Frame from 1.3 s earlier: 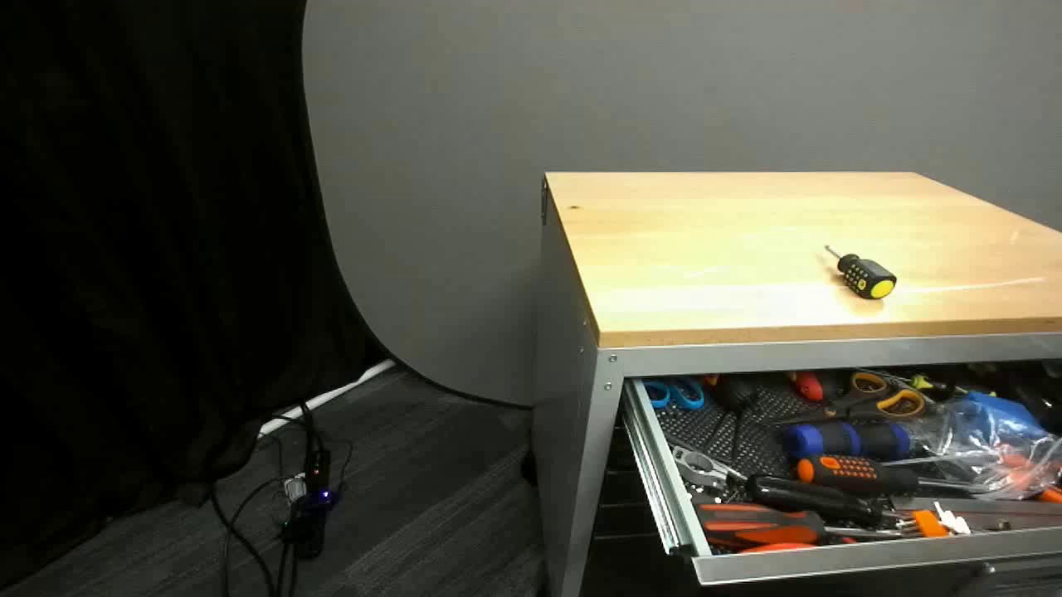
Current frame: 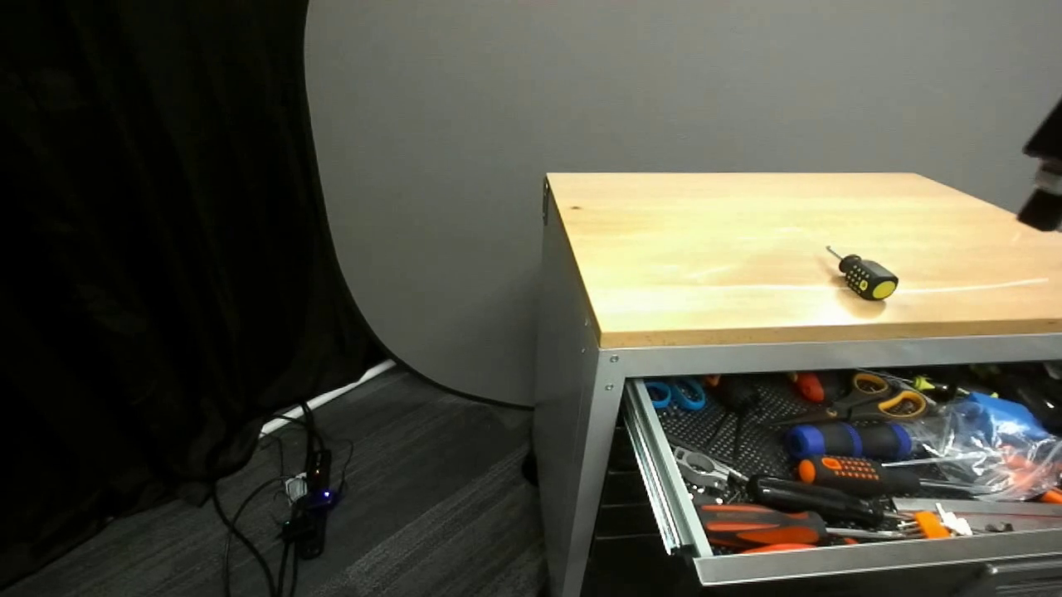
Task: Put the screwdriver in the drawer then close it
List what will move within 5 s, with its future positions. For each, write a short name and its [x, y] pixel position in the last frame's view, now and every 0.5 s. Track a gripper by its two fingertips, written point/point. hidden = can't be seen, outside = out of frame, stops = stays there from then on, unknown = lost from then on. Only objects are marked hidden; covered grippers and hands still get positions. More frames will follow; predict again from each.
stubby black and yellow screwdriver: [865, 275] [865, 275] [865, 275] [909, 293] [960, 327] [1006, 442] [987, 463] [981, 464] [981, 464] [958, 444] [920, 408]
metal tool drawer: [879, 476] [879, 476] [879, 476] [879, 476] [879, 476] [879, 476] [879, 476] [879, 476] [879, 476] [871, 459] [857, 433]
gripper: outside/[1038, 228] [933, 245]/[850, 249] [907, 266]/[846, 267] [894, 288]/[863, 285] [997, 334]/[963, 333] outside/[1022, 402] outside outside outside outside outside

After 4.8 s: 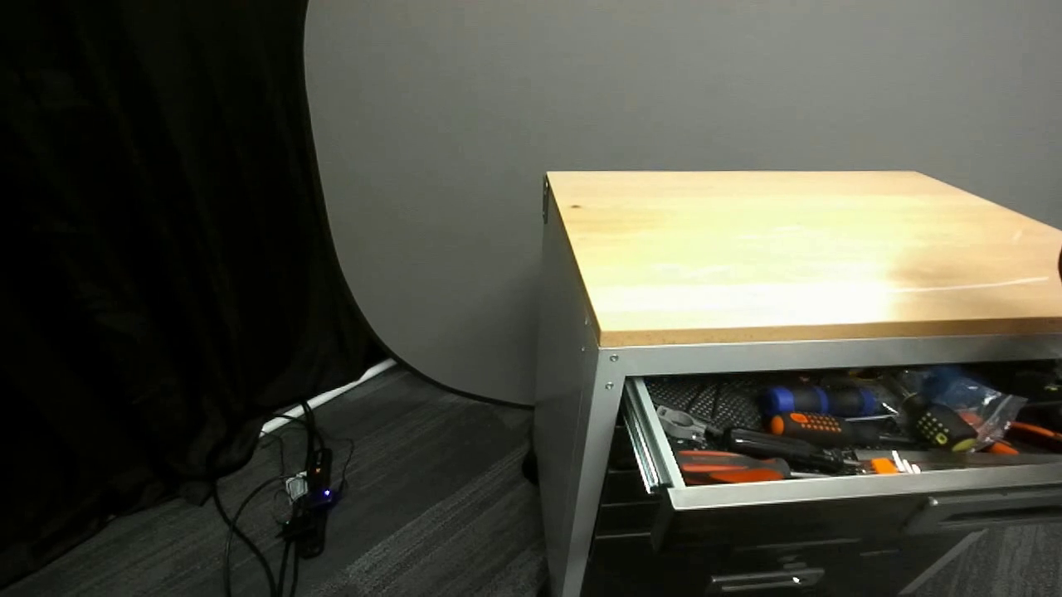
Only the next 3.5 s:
stubby black and yellow screwdriver: [936, 423] [895, 386] [880, 372] hidden hidden hidden hidden hidden
metal tool drawer: [863, 443] [849, 419] [843, 410] [840, 406] [836, 403] stops
gripper: outside outside [1019, 440]/[1017, 440] [1013, 439]/[1010, 438] [1034, 449]/[972, 428] [1026, 451]/[921, 419] [1025, 424]/[921, 400] outside/[1026, 280]

